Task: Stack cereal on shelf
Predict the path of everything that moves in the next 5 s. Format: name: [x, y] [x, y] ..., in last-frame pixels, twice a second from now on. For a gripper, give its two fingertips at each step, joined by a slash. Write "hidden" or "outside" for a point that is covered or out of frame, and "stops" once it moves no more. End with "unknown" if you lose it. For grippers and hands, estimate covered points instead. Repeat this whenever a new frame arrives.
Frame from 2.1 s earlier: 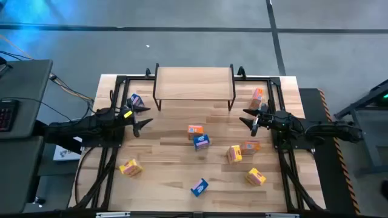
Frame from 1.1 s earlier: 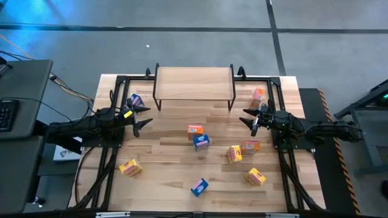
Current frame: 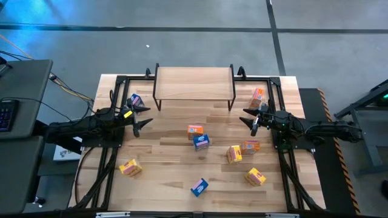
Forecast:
robot's right gripper: [239, 117]/[243, 110] [239, 118]/[243, 110] [239, 119]/[243, 109] [240, 116]/[243, 107] [244, 121]/[248, 112] [251, 142]/[254, 130] [252, 147]/[255, 135] [250, 150]/[253, 137] [251, 152]/[253, 142] [251, 150]/[252, 144] [250, 142]/[252, 136]

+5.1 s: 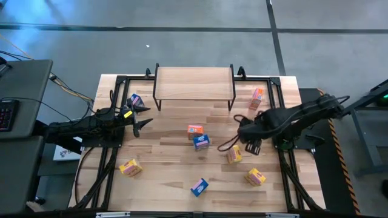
robot's right gripper: [251, 138]/[254, 132] [244, 112]/[247, 105] [235, 83]/[237, 77] [225, 62]/[227, 55] [227, 68]/[228, 62] [229, 75]/[230, 69] [229, 76]/[230, 70] [229, 77]/[231, 71] [227, 76]/[229, 69] [227, 77]/[229, 68] [227, 74]/[229, 64]

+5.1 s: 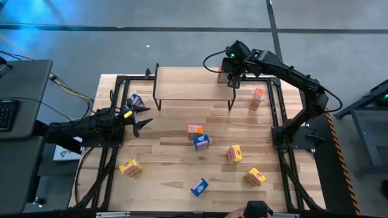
robot's right gripper: [228, 73]/[230, 64] [229, 68]/[232, 59] [236, 77]/[239, 68] [234, 87]/[238, 79] [229, 87]/[234, 80] [228, 81]/[235, 75] [227, 78]/[233, 73] [224, 79]/[230, 74] [226, 83]/[232, 78] [217, 86]/[223, 82] [216, 85]/[223, 81]

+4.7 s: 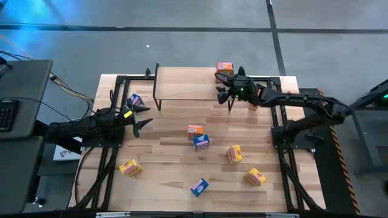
robot's right gripper: [216, 87]/[222, 83] [217, 84]/[224, 80] [218, 83]/[224, 79] [214, 83]/[221, 80] [213, 83]/[220, 80] [212, 82]/[219, 79] [210, 88]/[214, 83] [217, 94]/[221, 88] [226, 106]/[228, 99] [235, 108]/[237, 100] [237, 109]/[239, 101]

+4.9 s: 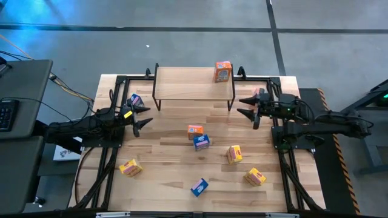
robot's left gripper: [151, 110]/[153, 119] [152, 112]/[153, 122] [148, 104]/[152, 115] [143, 97]/[148, 108] [137, 90]/[145, 100] [124, 85]/[134, 91] [135, 92]/[140, 101] [124, 82]/[134, 90] [124, 91]/[134, 96] [126, 97]/[137, 101] [125, 97]/[136, 101]

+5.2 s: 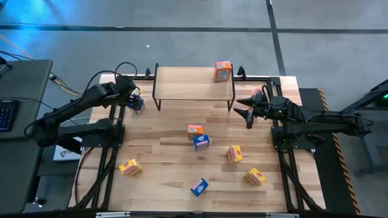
blue cereal box: [136, 104] [136, 104] [137, 105] [137, 104] [137, 102] [135, 97] [135, 85] [140, 68] [149, 55] [162, 50] [175, 51]
robot's left gripper: [126, 98]/[137, 102] [128, 100]/[139, 105] [129, 101]/[138, 105] [131, 102]/[137, 105] [130, 101]/[136, 103] [125, 95]/[131, 97] [128, 84]/[134, 87] [131, 65]/[138, 69] [140, 53]/[146, 58] [154, 44]/[159, 50] [174, 49]/[178, 56]

